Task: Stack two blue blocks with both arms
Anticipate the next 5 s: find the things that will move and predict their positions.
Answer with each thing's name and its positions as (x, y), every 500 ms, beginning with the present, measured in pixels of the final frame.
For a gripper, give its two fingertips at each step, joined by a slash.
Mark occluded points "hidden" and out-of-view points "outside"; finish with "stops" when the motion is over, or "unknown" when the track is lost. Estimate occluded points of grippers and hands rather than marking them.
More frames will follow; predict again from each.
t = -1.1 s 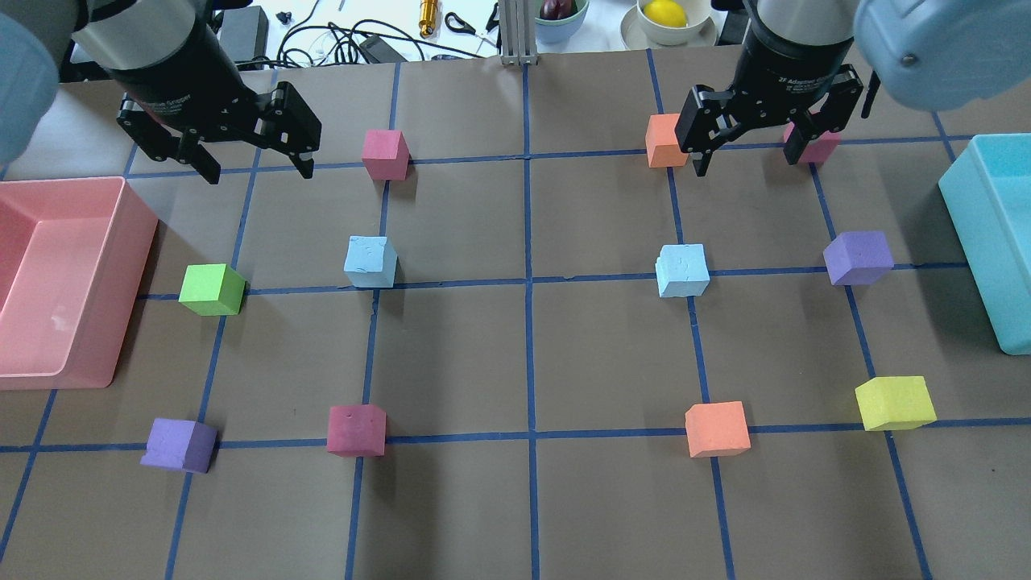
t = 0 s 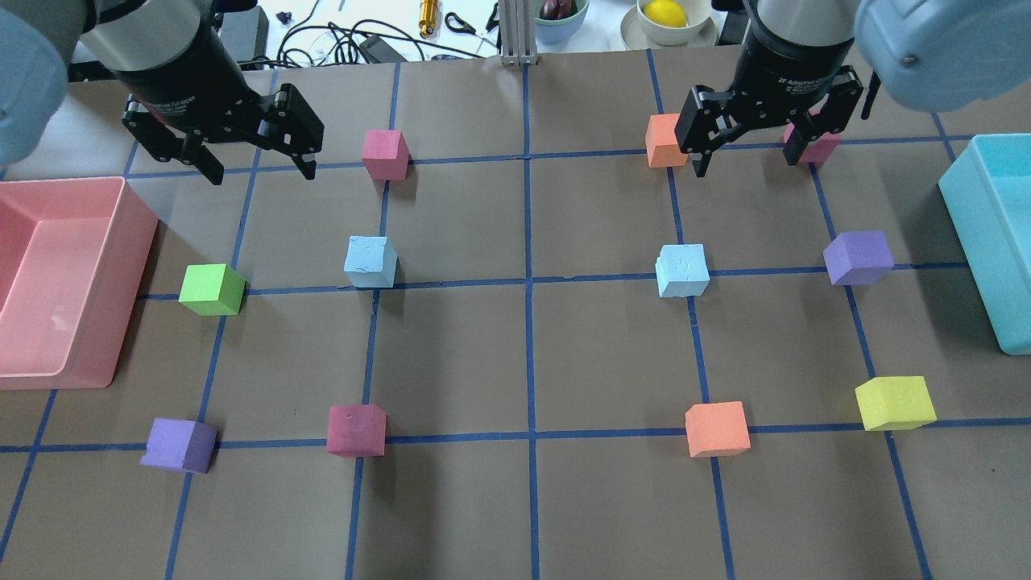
light blue block: (371, 263) (371, 263) (371, 263) (371, 263) (371, 263) (371, 263) (375, 257) (381, 251) (395, 256) (414, 270) (451, 293)
light blue block: (681, 271) (681, 271) (681, 271) (681, 271) (623, 279) (554, 289) (536, 317) (526, 348) (522, 361) stops
robot's left gripper: (227, 179)/(310, 173) (259, 174)/(334, 167) (309, 189)/(373, 182) (339, 230)/(396, 226) (344, 252)/(399, 250) (344, 264)/(397, 263) (359, 263)/(391, 262) (368, 251)/(401, 249) (381, 251)/(415, 251) (398, 269)/(434, 270) (450, 301)/(488, 300)
robot's right gripper: (702, 169)/(785, 159) (693, 191)/(771, 182) (662, 246)/(724, 237) (657, 271)/(705, 264) (623, 257)/(655, 254) (530, 288)/(563, 287) (497, 355)/(531, 352) (507, 364)/(539, 360) (503, 352)/(551, 348) (539, 286)/(607, 284) (639, 187)/(719, 187)

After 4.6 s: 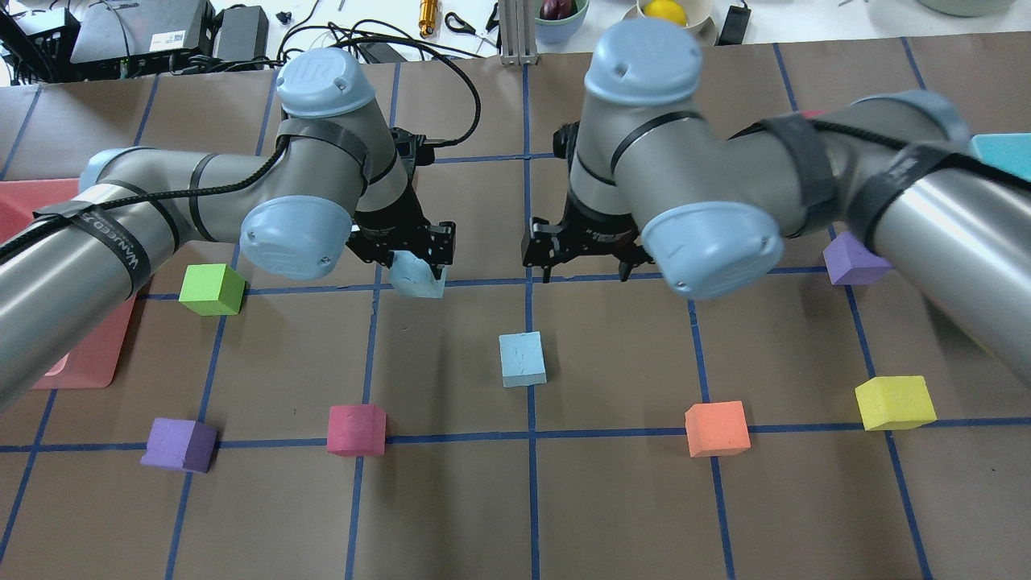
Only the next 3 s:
light blue block: (417, 272) (457, 296) (496, 320) (514, 340) stops
robot's left gripper: (402, 273)/(438, 274) (458, 305)/(496, 303) (489, 329)/(526, 325) (496, 344)/(534, 339) (501, 349)/(541, 344) (488, 319)/(552, 311) (393, 228)/(461, 220)
robot's right gripper: (551, 273)/(622, 273) (646, 176)/(727, 175) (660, 160)/(742, 158) (671, 162)/(754, 156) (671, 164)/(753, 155) (666, 169)/(748, 160) (665, 178)/(746, 169)

